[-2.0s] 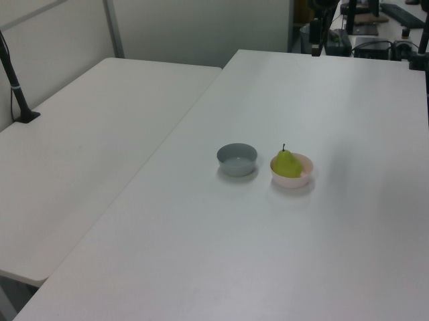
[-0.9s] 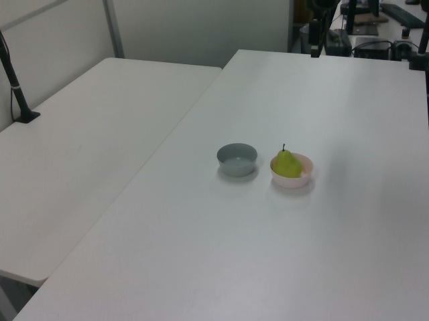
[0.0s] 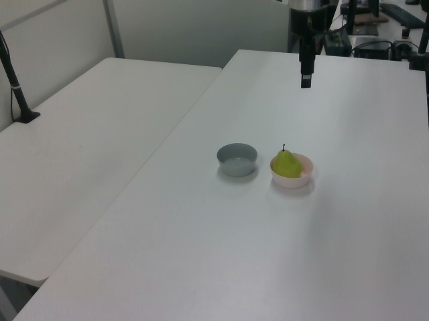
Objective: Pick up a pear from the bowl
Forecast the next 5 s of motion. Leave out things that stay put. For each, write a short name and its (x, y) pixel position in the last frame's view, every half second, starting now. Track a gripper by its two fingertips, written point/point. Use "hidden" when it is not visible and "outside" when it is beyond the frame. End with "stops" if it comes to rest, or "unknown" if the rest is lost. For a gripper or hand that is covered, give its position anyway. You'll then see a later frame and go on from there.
green pear: (288, 166) (288, 166) (288, 166) (288, 166) (288, 166) (288, 166) (288, 166) (288, 166) (290, 152) (296, 111) (300, 80)
gripper: (305, 71)/(306, 87) (296, 107)/(297, 125) (292, 140)/(294, 159) (291, 147)/(293, 166) (292, 151)/(294, 170) (290, 156)/(293, 175) (290, 160)/(293, 178) (290, 161)/(293, 177) (293, 148)/(296, 163) (300, 107)/(302, 122) (304, 79)/(304, 93)

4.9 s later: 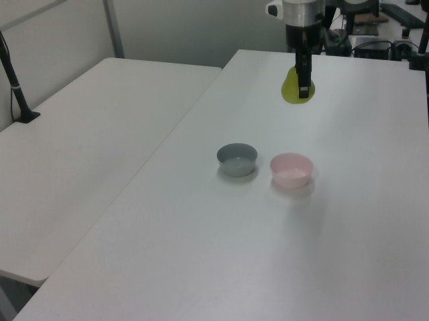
green pear: (298, 86) (306, 62) (312, 51) (313, 64) (308, 95) (304, 110) (302, 116) stops
gripper: (303, 82)/(304, 96) (310, 60)/(311, 72) (323, 42)/(323, 53) (316, 61)/(316, 72) (312, 93)/(312, 105) (308, 107)/(308, 119) (306, 113)/(307, 125) (307, 109)/(307, 124) (311, 89)/(311, 103) (313, 63)/(312, 77) (316, 40)/(314, 53)

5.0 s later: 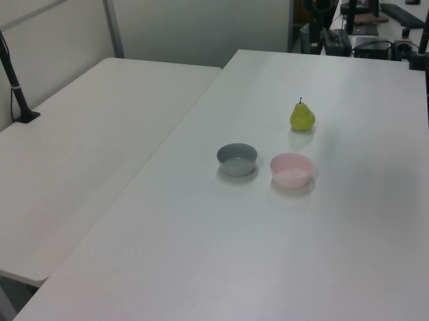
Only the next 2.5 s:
gripper: (316, 40)/(315, 53) (306, 50)/(302, 64) (309, 44)/(305, 58) (321, 35)/(316, 48) (323, 34)/(318, 47) unknown

